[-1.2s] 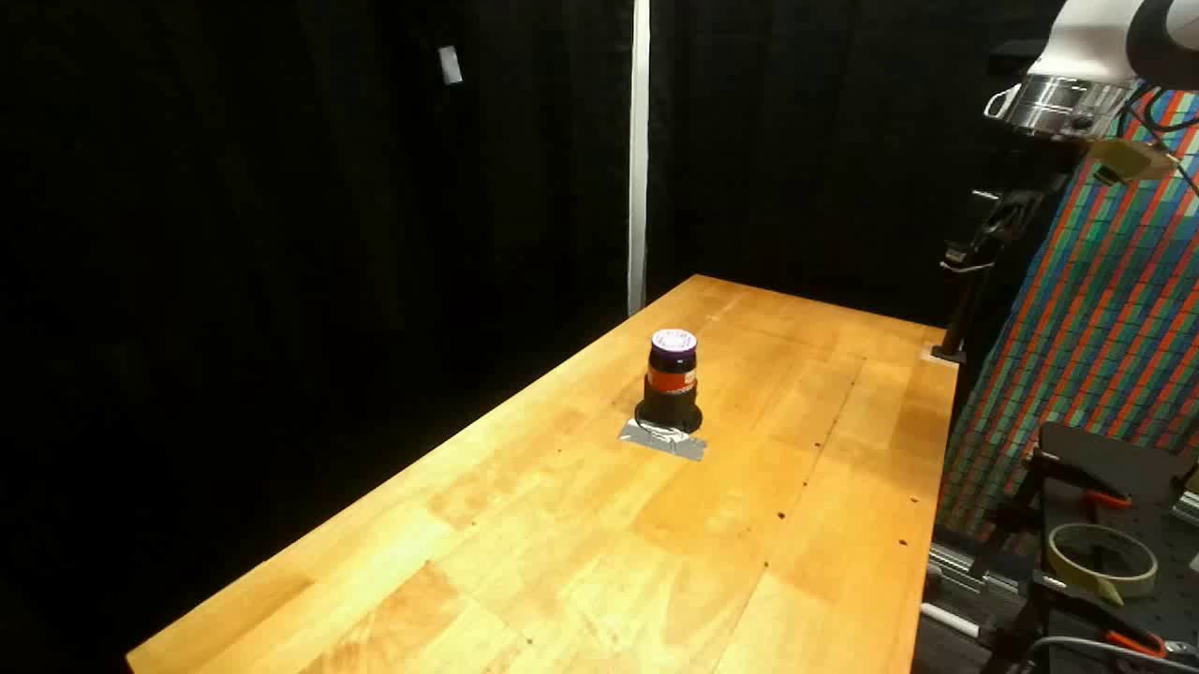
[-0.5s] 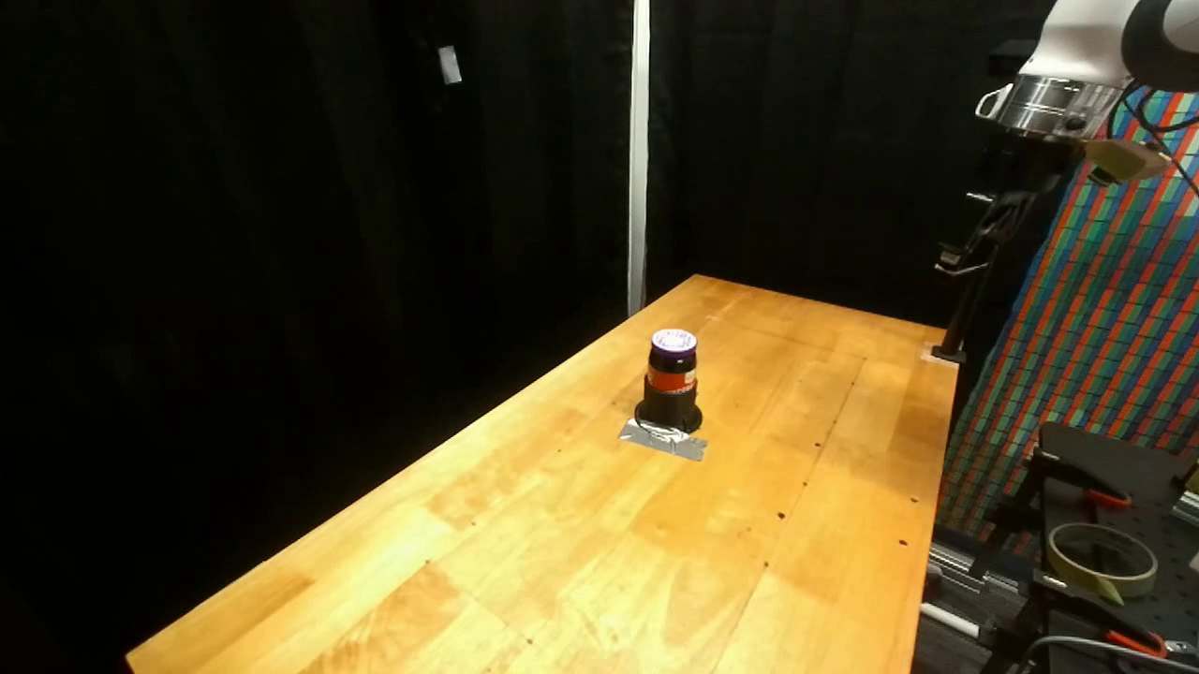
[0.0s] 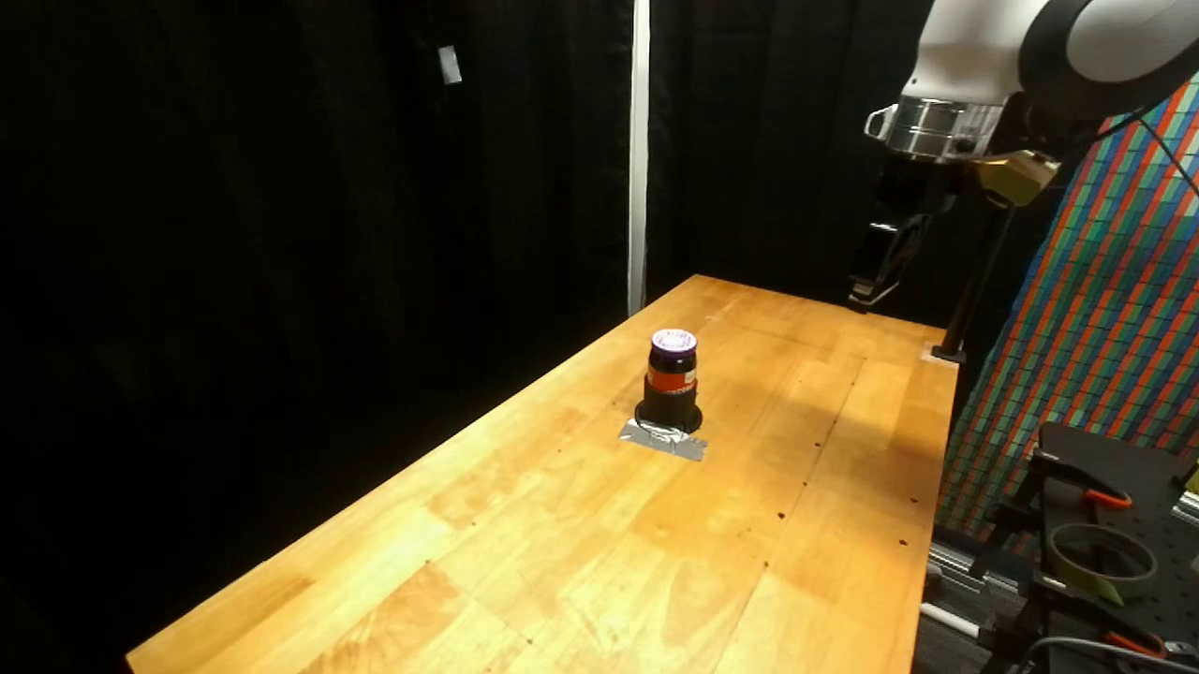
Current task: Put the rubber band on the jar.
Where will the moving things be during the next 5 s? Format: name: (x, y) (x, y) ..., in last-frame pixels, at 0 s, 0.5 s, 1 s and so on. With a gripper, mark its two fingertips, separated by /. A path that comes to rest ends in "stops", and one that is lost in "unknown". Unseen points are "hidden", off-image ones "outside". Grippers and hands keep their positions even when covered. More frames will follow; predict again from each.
thin white rubber band: (869, 294) (760, 313) (701, 323) (669, 331) (664, 338) (674, 347) (682, 352) (689, 357) (688, 363) stops
gripper: (885, 288)/(860, 309) (776, 305)/(749, 327) (714, 316)/(685, 336) (682, 323)/(651, 342) (675, 333)/(645, 352) (686, 349)/(659, 369) (703, 349)/(675, 368) (733, 360)/(708, 379) (719, 366)/(692, 387) (712, 371)/(684, 393) (700, 367)/(669, 390)

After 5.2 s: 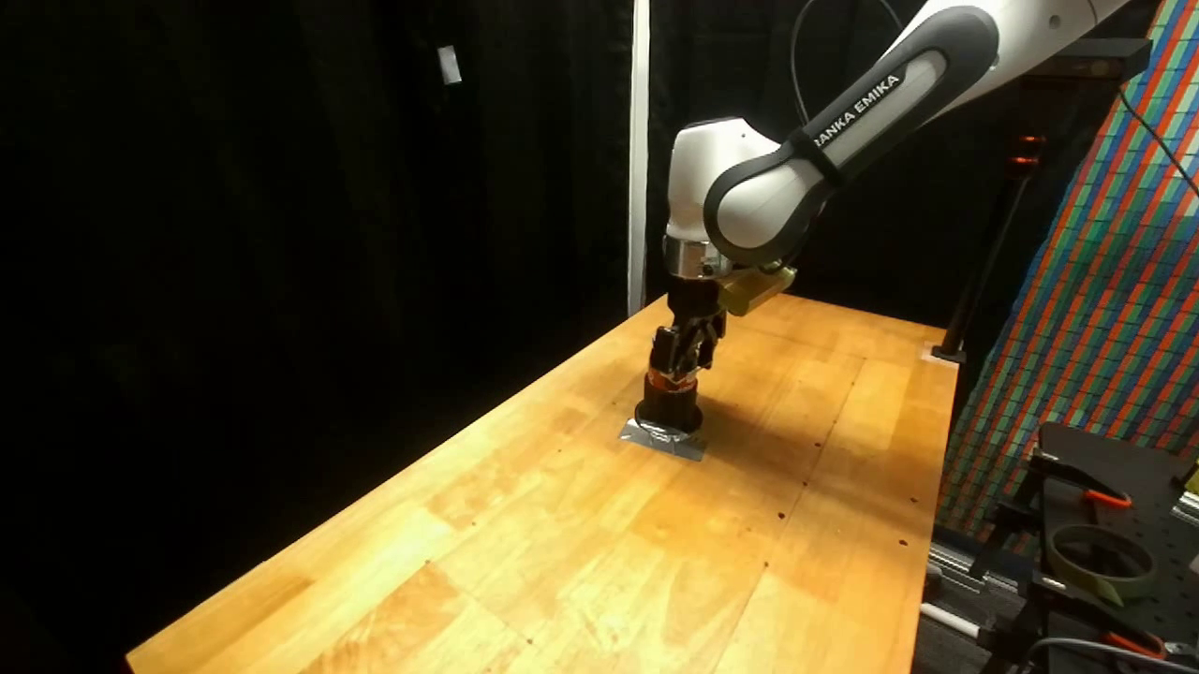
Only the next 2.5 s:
gripper: (704, 367)/(673, 390) (727, 366)/(698, 390) (719, 372)/(708, 382) (723, 367)/(718, 370) (727, 359)/(723, 360) (731, 356)/(727, 356)

